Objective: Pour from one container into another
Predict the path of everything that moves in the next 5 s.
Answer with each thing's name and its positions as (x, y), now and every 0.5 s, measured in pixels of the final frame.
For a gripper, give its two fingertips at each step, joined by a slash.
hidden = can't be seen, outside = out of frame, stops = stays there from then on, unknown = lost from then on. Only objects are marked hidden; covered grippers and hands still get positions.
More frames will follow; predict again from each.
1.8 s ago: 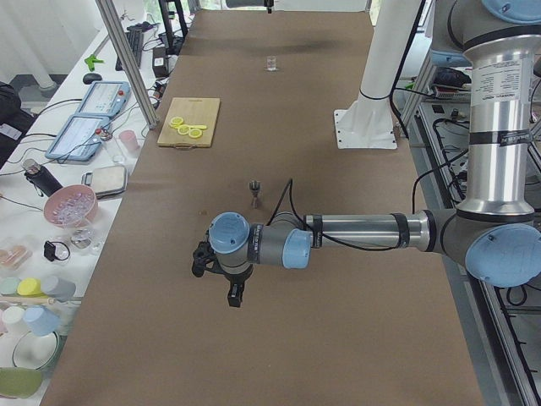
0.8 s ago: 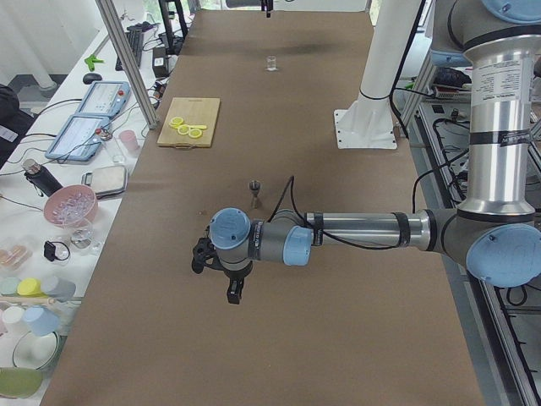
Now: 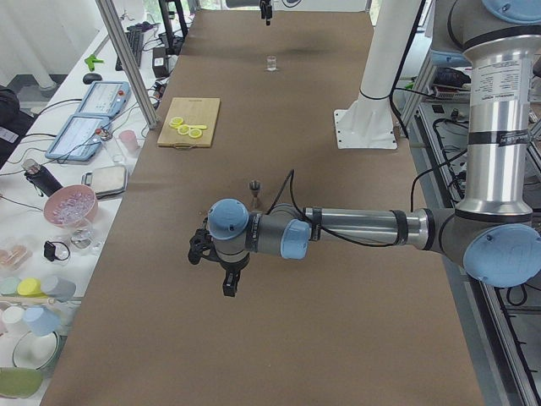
robot's left gripper: (233, 288)/(241, 258) (216, 269)/(223, 241) (195, 253)/(202, 226) (193, 222)/(199, 199) (200, 197)/(203, 176) (207, 182)/(209, 162) (216, 173)/(217, 154) (227, 172)/(228, 153) (239, 181)/(238, 161) (247, 188)/(246, 169) (253, 191)/(253, 172)
robot's right gripper: (269, 26)/(265, 20) (271, 30)/(267, 24) (276, 31)/(271, 24) (282, 32)/(276, 25) (283, 33)/(278, 26) (281, 38)/(276, 32) (281, 43)/(274, 37) (282, 46)/(274, 40) (282, 50)/(274, 44) (281, 54)/(273, 48) (282, 60)/(273, 53)

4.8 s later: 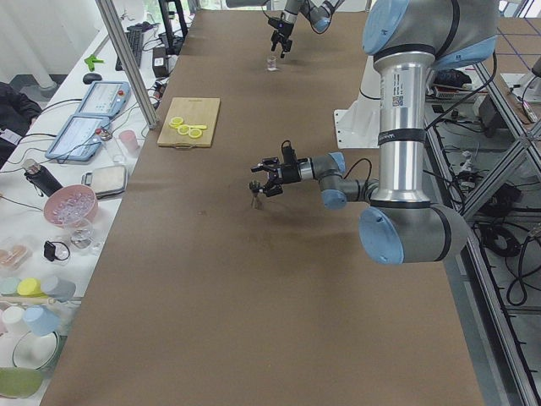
steel jigger: (255, 194) (255, 194) (255, 194) (255, 194) (255, 194) (255, 194) (255, 193) (255, 188) (255, 182) (255, 174) (257, 164)
robot's left gripper: (252, 189)/(251, 170) (254, 194)/(253, 175) (254, 198)/(253, 179) (253, 200)/(252, 183) (252, 201)/(251, 186) (251, 202)/(250, 189) (250, 200)/(249, 193) (249, 197)/(249, 193) (250, 190)/(249, 186) (251, 180)/(251, 176) (253, 170)/(253, 166)
robot's right gripper: (282, 58)/(273, 51) (282, 61)/(273, 54) (282, 62)/(273, 56) (281, 64)/(272, 57) (279, 66)/(269, 59) (277, 64)/(267, 58) (275, 64)/(265, 58) (275, 65)/(265, 59) (275, 66)/(265, 60) stops

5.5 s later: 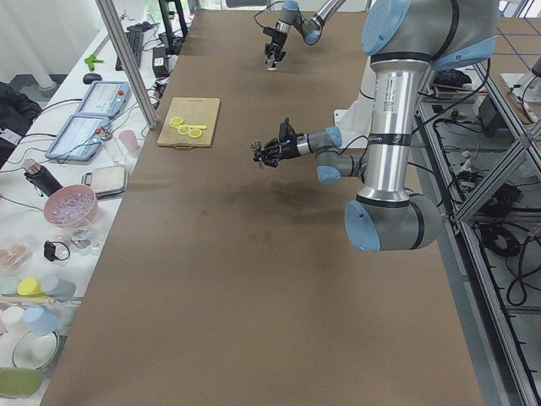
steel jigger: (258, 154) (260, 136) (261, 119) (263, 105) (263, 102) (264, 100) stops
small clear glass: (271, 63) (268, 59) (265, 55) (262, 51) (260, 50) (257, 49) (261, 54) (266, 60) (270, 65) stops
robot's left gripper: (256, 148)/(257, 145) (259, 129)/(261, 127) (261, 115)/(264, 114) (259, 108)/(263, 107) (257, 104)/(261, 104) (262, 102)/(266, 102) (265, 103)/(269, 104) (264, 104)/(268, 104) (264, 102)/(268, 103) stops
robot's right gripper: (273, 68)/(268, 65) (274, 68)/(268, 65) (271, 66)/(265, 63) (264, 56)/(258, 53) (262, 55)/(254, 52) (261, 55)/(253, 52) (264, 60)/(257, 57) (270, 65)/(262, 62) (274, 73)/(266, 70) (274, 75)/(265, 72) (271, 77)/(263, 74)

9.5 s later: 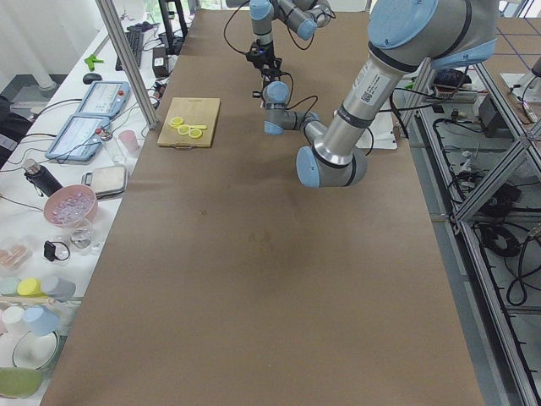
steel jigger: (263, 96) (263, 95) (263, 95) (263, 94) (262, 92) (261, 89) (256, 93) (248, 102) (240, 112) (231, 129) (224, 152)
small clear glass: (268, 69) (267, 68) (265, 66) (264, 54) (263, 51) (263, 48) (264, 47) (265, 49) (266, 50) stops
robot's left gripper: (263, 96)/(267, 96) (263, 96)/(267, 96) (264, 96)/(268, 96) (264, 94)/(268, 95) (263, 90)/(267, 90) (260, 89)/(264, 89) (255, 91)/(259, 90) (245, 102)/(249, 101) (231, 118)/(234, 116) (222, 136)/(223, 133) (220, 158)/(221, 154)
robot's right gripper: (273, 78)/(264, 77) (273, 78)/(263, 76) (270, 76)/(261, 74) (268, 62)/(259, 60) (269, 53)/(261, 49) (266, 53)/(260, 49) (266, 54)/(260, 50) (268, 54)/(263, 50) stops

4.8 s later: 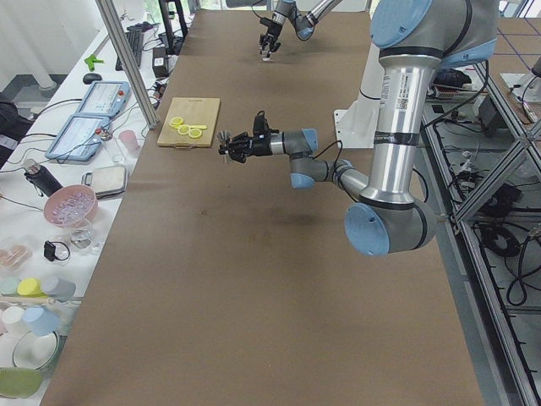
steel jigger: (225, 146) (223, 162) (221, 177) (218, 185) (215, 191) (214, 193) (215, 196) stops
robot's left gripper: (220, 151)/(221, 147) (219, 173)/(219, 168) (216, 186)/(216, 182) (211, 192)/(211, 188) (210, 198)/(209, 194) (210, 199)/(209, 195) (210, 201)/(209, 197) (211, 202)/(209, 196) (214, 205)/(210, 188) (214, 204)/(210, 187) (214, 200)/(209, 184)
robot's right gripper: (268, 58)/(262, 55) (267, 57)/(262, 54) (267, 57)/(261, 54) (268, 57)/(261, 53) (271, 57)/(260, 50) (273, 54)/(263, 48) (277, 44)/(267, 39) (281, 33)/(274, 30) (281, 26)/(277, 22) (283, 15)/(283, 11) (288, 9)/(288, 2)

